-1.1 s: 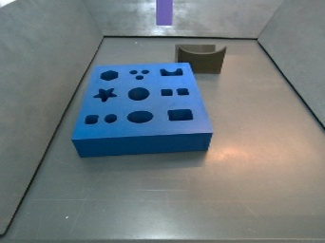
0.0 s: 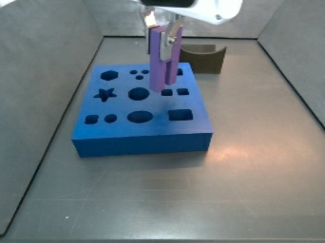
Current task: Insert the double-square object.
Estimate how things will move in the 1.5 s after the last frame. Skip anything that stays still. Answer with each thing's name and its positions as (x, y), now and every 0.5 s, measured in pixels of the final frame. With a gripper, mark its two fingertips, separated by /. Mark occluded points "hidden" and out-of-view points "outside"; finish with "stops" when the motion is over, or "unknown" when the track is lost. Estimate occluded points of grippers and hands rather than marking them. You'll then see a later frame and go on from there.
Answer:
purple double-square peg: (165, 58) (169, 61) (175, 65) (176, 65)
robot gripper: (166, 60)/(153, 54) (165, 64)/(156, 56) (169, 71)/(164, 61) (170, 71)/(166, 61)

